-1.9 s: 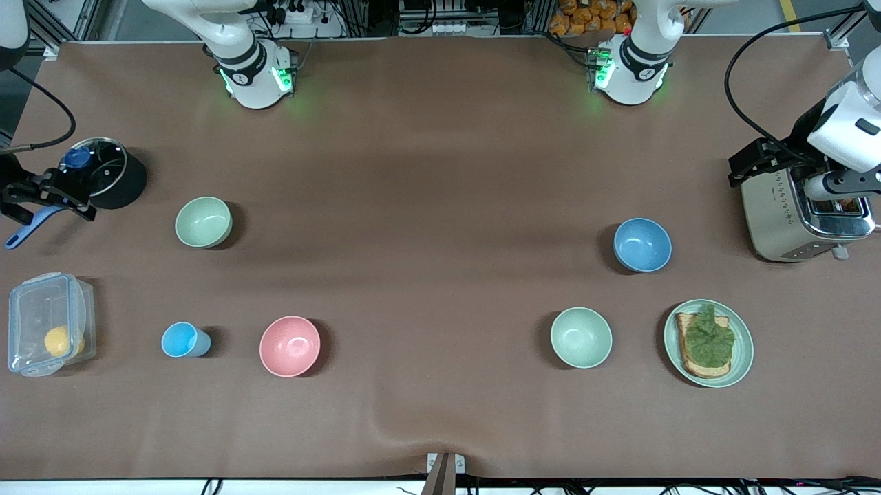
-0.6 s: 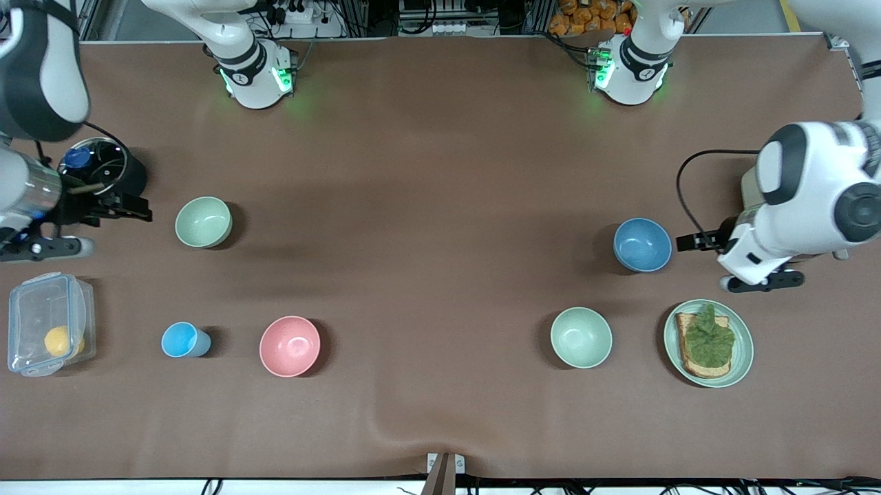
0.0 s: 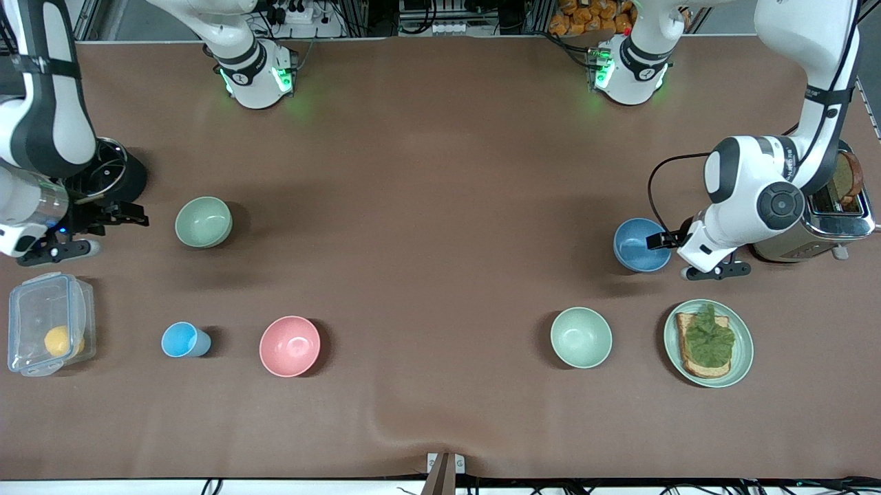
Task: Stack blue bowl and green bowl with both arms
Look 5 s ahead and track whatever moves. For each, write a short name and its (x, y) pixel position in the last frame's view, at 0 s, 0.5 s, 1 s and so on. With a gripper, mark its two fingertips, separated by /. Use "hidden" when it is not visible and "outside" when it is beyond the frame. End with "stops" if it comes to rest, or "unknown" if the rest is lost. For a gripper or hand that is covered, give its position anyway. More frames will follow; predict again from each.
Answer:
green bowl: (204, 223) (204, 223) (204, 223) (204, 223) (204, 223) (212, 223) (229, 221) (271, 215) (336, 213) (400, 209) (431, 209)
blue bowl: (641, 245) (642, 245) (643, 247) (644, 251) (643, 257) (643, 258) (643, 260) (646, 263) (648, 264) (634, 263) (633, 263)
robot's left gripper: (652, 247)/(689, 242) (660, 248)/(694, 245) (661, 248)/(679, 247) (666, 249)/(668, 249) (666, 255)/(668, 254) (665, 254)/(667, 253) (666, 256)/(668, 256) (671, 259)/(673, 259) (672, 261)/(674, 260) (657, 258)/(659, 258) (657, 258)/(659, 258)
robot's right gripper: (106, 231)/(146, 222) (133, 234)/(169, 225) (151, 233)/(178, 229) (163, 232)/(183, 229) (174, 231)/(184, 229) (187, 229)/(188, 229) (201, 222)/(202, 222) (248, 208)/(249, 208) (314, 201)/(315, 201) (383, 195)/(385, 196) (415, 196)/(416, 196)

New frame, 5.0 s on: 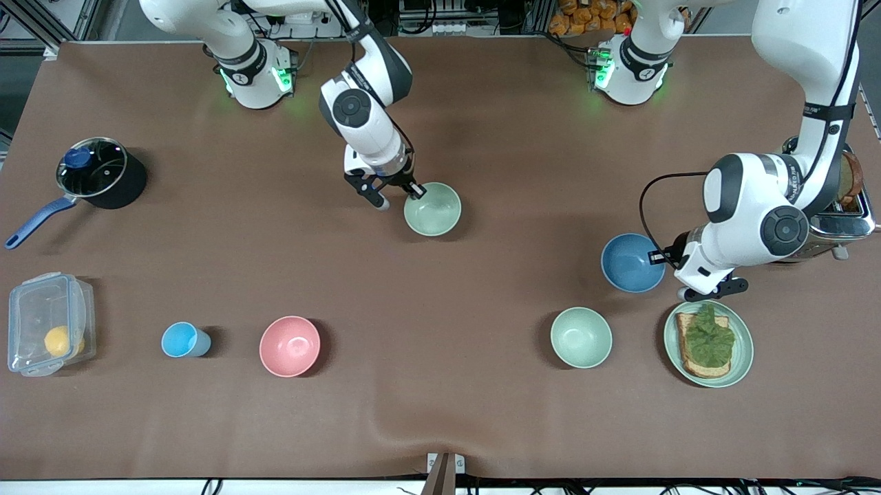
blue bowl: (633, 263) (617, 264) (601, 260) (567, 246) (531, 230) (502, 222) (472, 215) (452, 212) (445, 212) stops
robot's left gripper: (657, 258)/(658, 258) (646, 258)/(648, 258) (627, 256)/(629, 255) (594, 242)/(596, 241) (558, 225)/(560, 225) (525, 217)/(527, 216) (498, 213)/(500, 212) (479, 208)/(480, 207) (470, 205)/(472, 205) (465, 206)/(466, 206) (462, 206)/(464, 205)
robot's right gripper: (416, 196)/(417, 196) (420, 198)/(421, 199) (423, 198)/(424, 199) (422, 196)/(434, 208) (417, 188)/(433, 214) (388, 190)/(398, 223) (392, 198)/(394, 233) (401, 205)/(400, 239) stops

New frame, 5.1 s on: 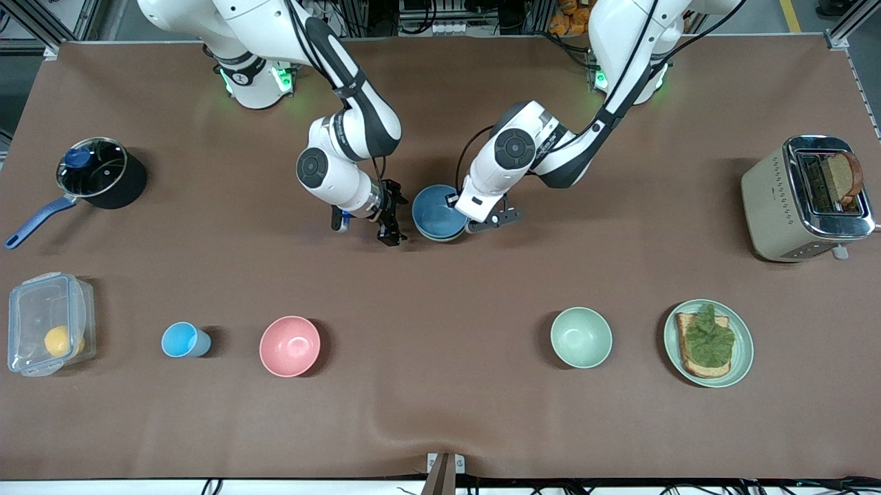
robot's left gripper: (462, 206)/(464, 205) (457, 210)/(472, 205) (464, 231)/(498, 220) (548, 221)/(591, 202) (634, 225)/(682, 208) (670, 215)/(720, 198) (691, 204)/(745, 191) (706, 189)/(761, 179) (718, 187)/(773, 179) stops
robot's right gripper: (405, 204)/(405, 238) (405, 204)/(405, 237) (406, 204)/(405, 237) (402, 203)/(403, 236) (350, 197)/(360, 230) (291, 190)/(307, 224) (177, 197)/(204, 226) (98, 217)/(134, 237) (80, 218)/(125, 232) (59, 218)/(109, 223) (64, 218)/(114, 223)

